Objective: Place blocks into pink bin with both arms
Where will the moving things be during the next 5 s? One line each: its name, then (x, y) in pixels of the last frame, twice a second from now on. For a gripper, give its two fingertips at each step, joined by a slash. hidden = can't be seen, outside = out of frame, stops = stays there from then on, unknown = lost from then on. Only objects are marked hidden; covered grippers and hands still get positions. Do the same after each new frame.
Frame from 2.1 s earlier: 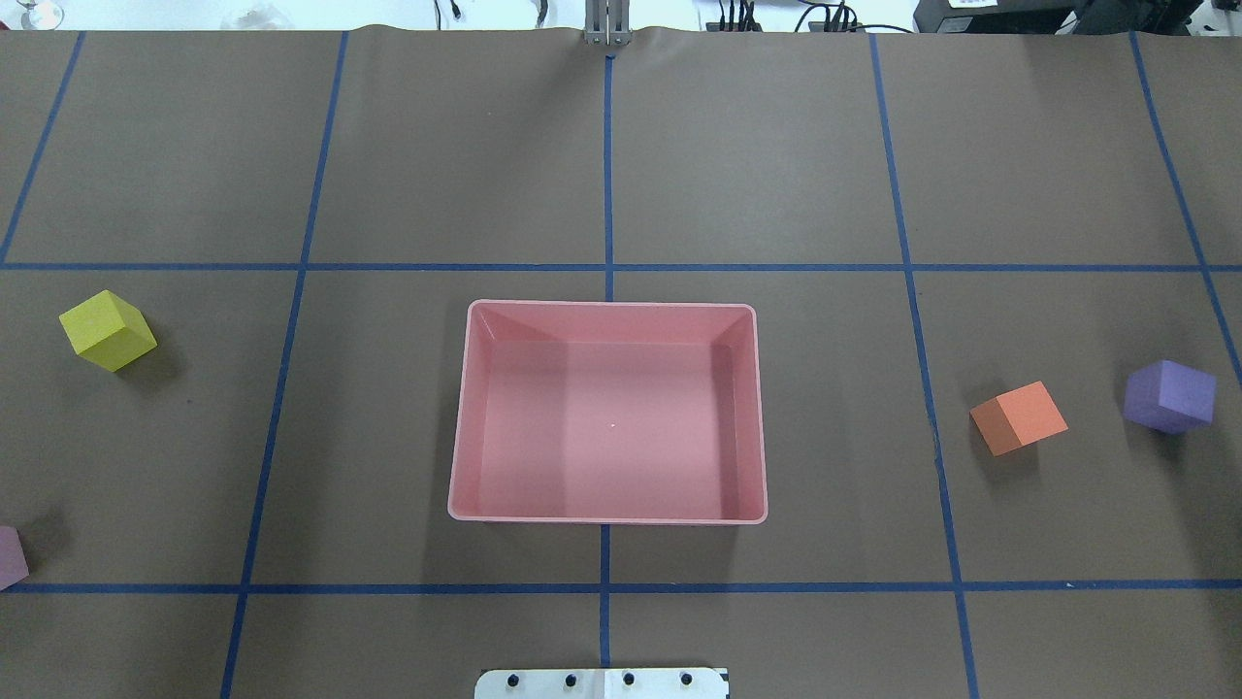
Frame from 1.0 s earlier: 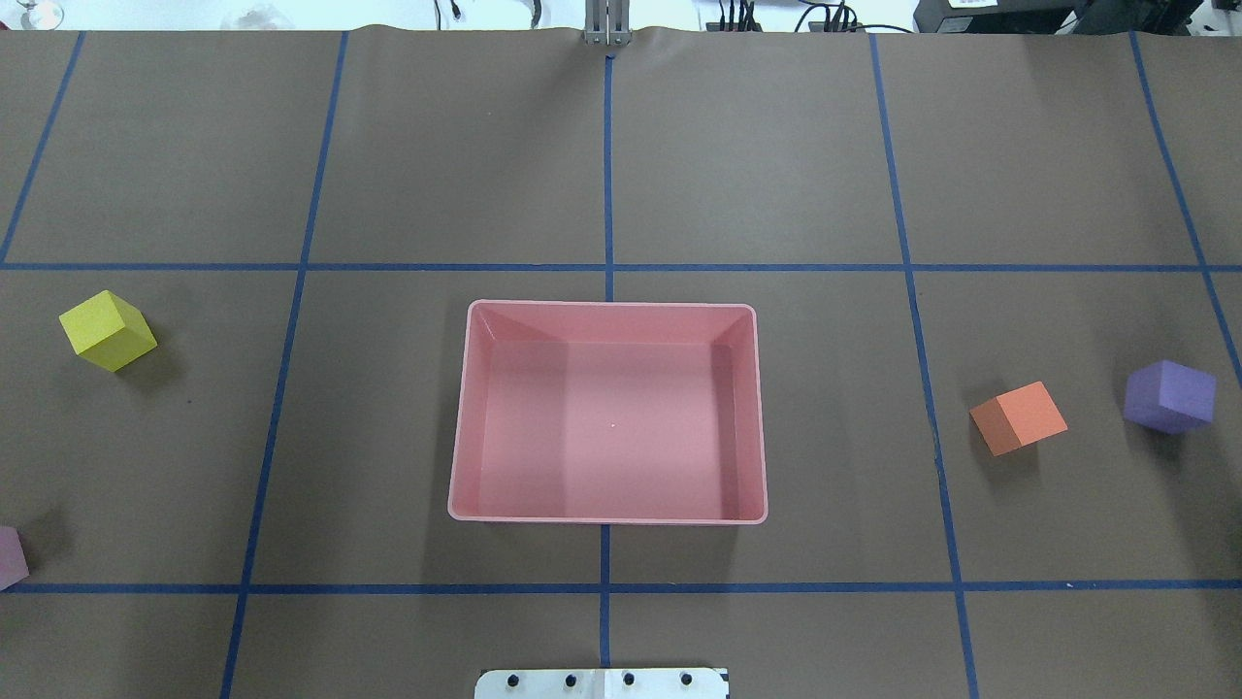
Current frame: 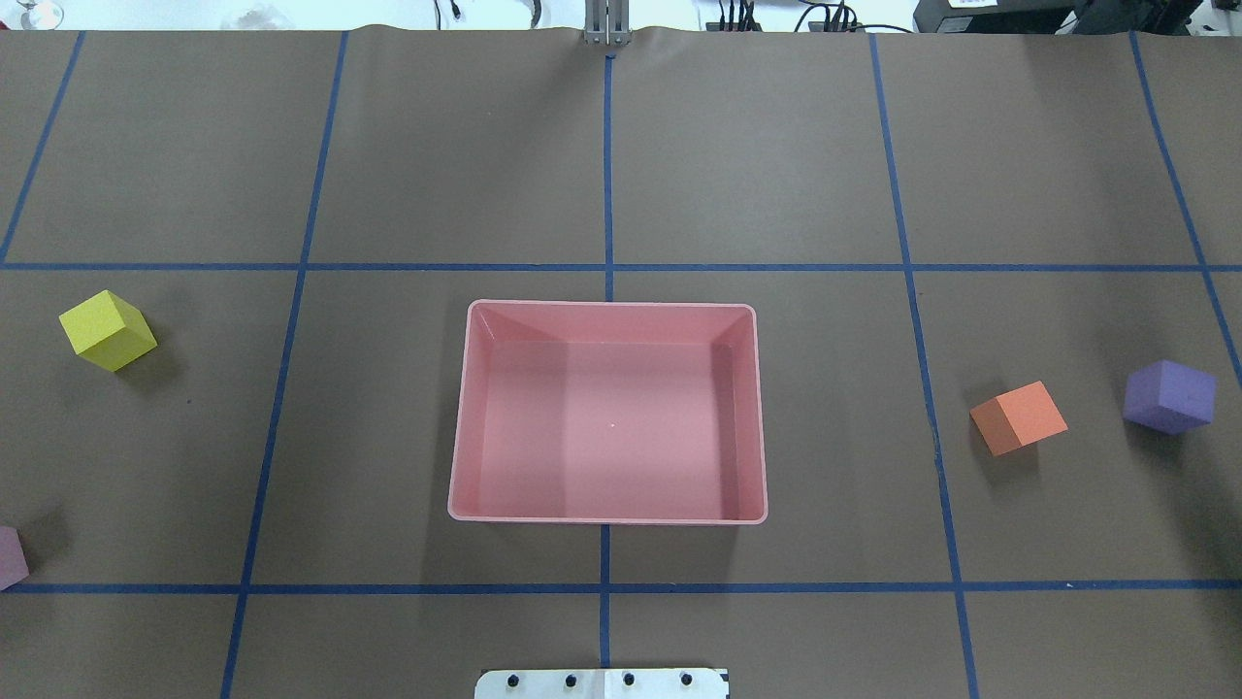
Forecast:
robot's left gripper: outside outside (66, 293)/(104, 339) (79, 306)/(117, 352) (81, 307)/(119, 353) (82, 307)/(118, 352) (70, 298)/(109, 342) (71, 286)/(113, 329) (85, 297)/(123, 340) (82, 300)/(120, 343) (95, 313)/(132, 356)

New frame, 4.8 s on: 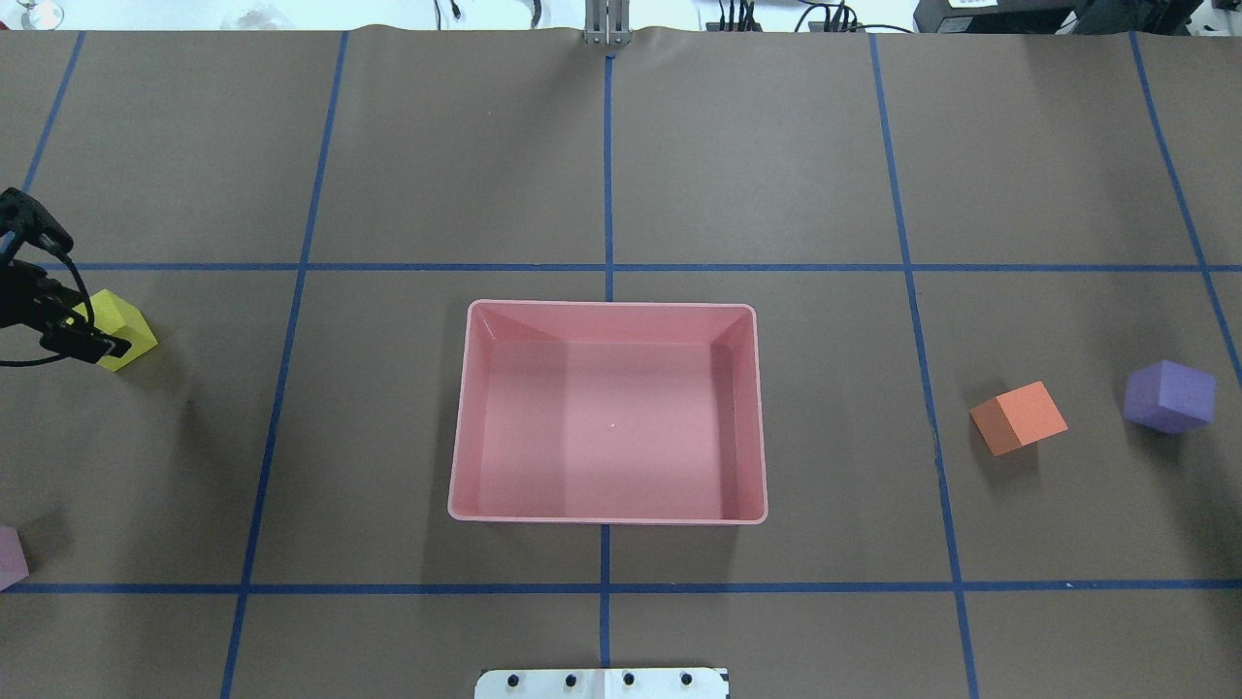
yellow block: (111, 330) (114, 334) (135, 322) (215, 300) (353, 314) (501, 388) (629, 444) (668, 443) stops
robot's left gripper: (88, 305)/(125, 348) (100, 320)/(136, 362) (120, 320)/(144, 349) (175, 279)/(205, 304) (365, 293)/(406, 306) (518, 366)/(567, 376) (521, 396)/(602, 418) (453, 375)/(532, 407) stops
robot's right gripper: outside outside outside outside outside outside (1207, 278)/outside (1055, 326)/(1121, 315) (978, 387)/(1046, 375) (991, 412)/(1058, 397) (990, 427)/(1055, 413)

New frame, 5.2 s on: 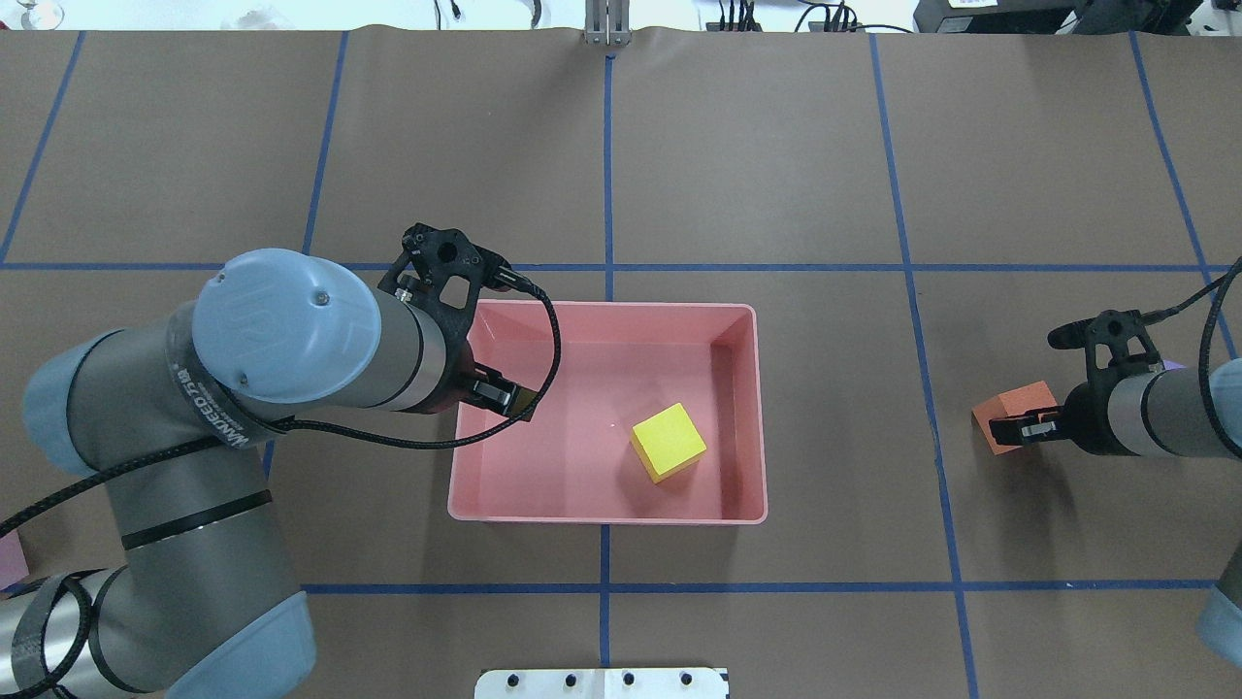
orange block: (1019, 417) (984, 395) (913, 336) (777, 320) (628, 348) (543, 397) (524, 381) stops
robot's left gripper: (436, 360)/(513, 395) (274, 293)/(341, 342) (96, 308)/(154, 362) outside/(38, 437) outside outside outside outside outside outside outside
robot's right gripper: (989, 428)/(1045, 415) (966, 406)/(1010, 397) (886, 339)/(936, 339) (757, 312)/(813, 322) (594, 338)/(648, 354) (540, 359)/(624, 383) (599, 343)/(690, 358) (698, 274)/(789, 282) (826, 211)/(916, 202) (899, 185)/(987, 163) (908, 180)/(996, 154)

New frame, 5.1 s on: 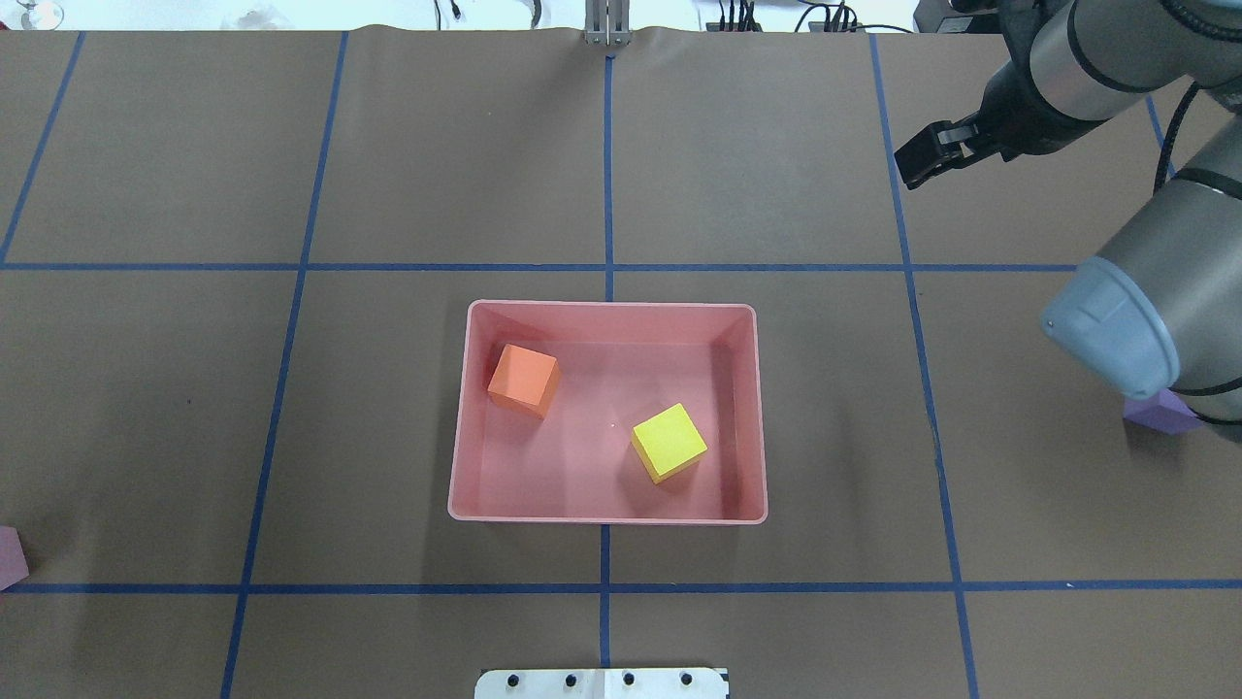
light pink block: (4, 557) (4, 557) (4, 558) (8, 565) (83, 523) (248, 445) (496, 373) (598, 408) (586, 410) stops
robot's left gripper: outside outside outside/(24, 552) outside/(31, 564) (25, 553)/(76, 544) (240, 436)/(293, 426) (499, 354)/(557, 346) (578, 345)/(666, 338) (587, 344)/(676, 338) (602, 360)/(692, 356) (610, 369)/(700, 366)
robot's right gripper: (909, 180)/(996, 154) (914, 182)/(1001, 155) (918, 180)/(1005, 152) (918, 181)/(1005, 153) (936, 191)/(1022, 163) (1000, 211)/(1082, 184) (1108, 245)/(1180, 219) (1189, 321)/outside (1229, 350)/outside (1210, 356)/outside (1185, 371)/outside

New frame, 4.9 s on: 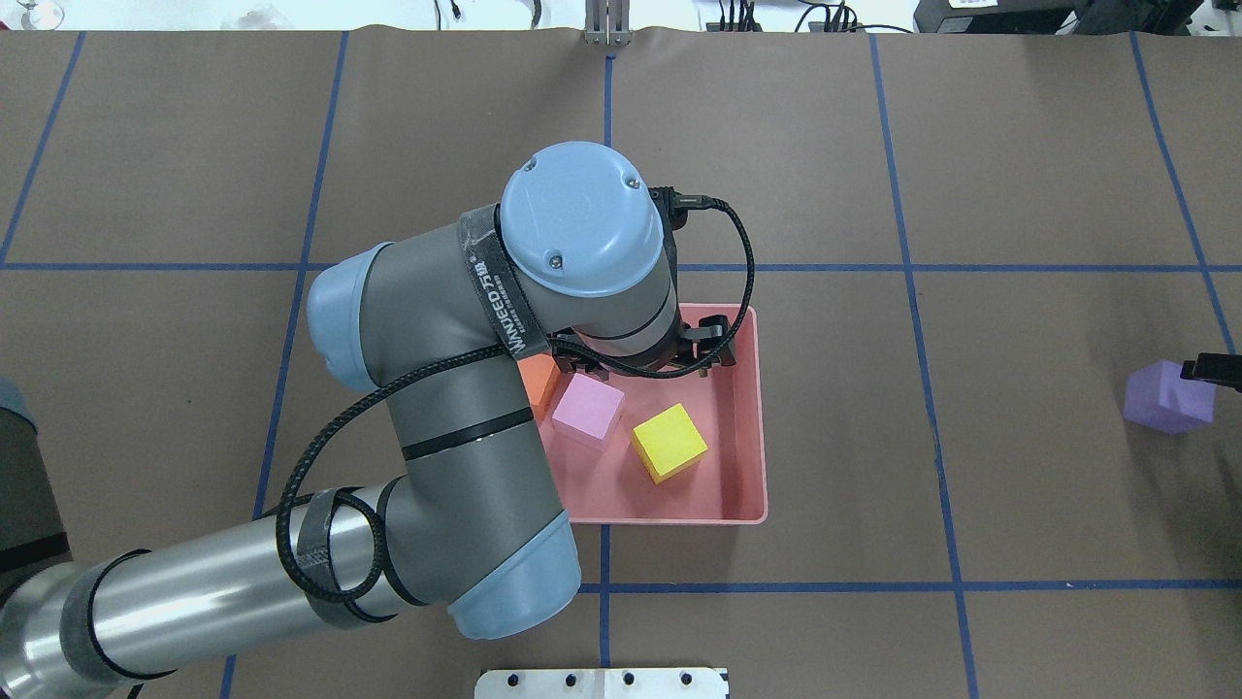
purple block: (1170, 396) (1170, 396) (1170, 396) (1170, 396) (1166, 393) (1161, 390) (1114, 369) (1021, 328) (883, 272) (741, 284) hidden
robot's left gripper: (610, 368)/(699, 366) (610, 369)/(699, 367) (606, 369)/(695, 367) (604, 369)/(693, 366) (604, 367)/(692, 364) (591, 342)/(679, 346) (486, 288)/(570, 308) (291, 233)/(364, 269) (73, 191)/(138, 238) outside outside
robot's right gripper: (1186, 369)/outside (1173, 380)/outside (1156, 387)/(1228, 406) (1146, 392)/(1223, 410) (1146, 403)/(1224, 420) (1149, 403)/(1202, 413) (1099, 378)/(1147, 386) (1004, 338)/(1048, 345) (860, 282)/(908, 291) (685, 310)/(740, 321) (612, 338)/(693, 351)

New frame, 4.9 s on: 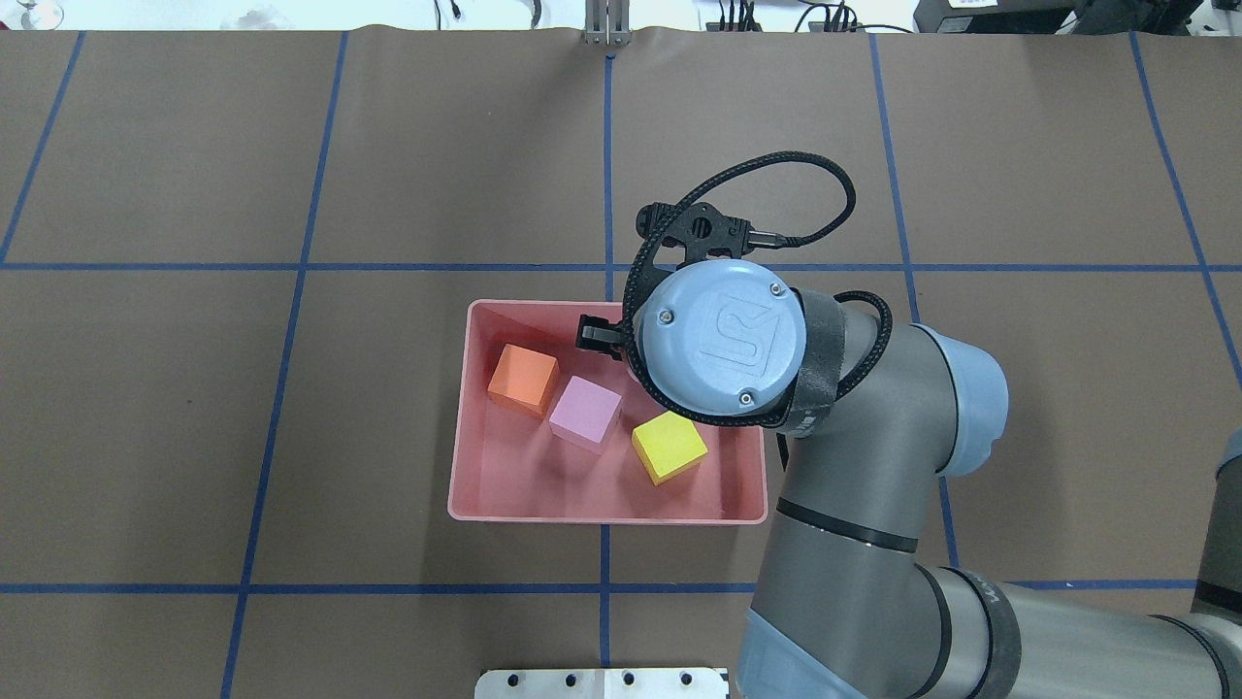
robot's right gripper: (614, 340)/(688, 353) (689, 252)/(779, 258) (910, 169)/(998, 157) (1177, 177)/outside outside outside outside stops

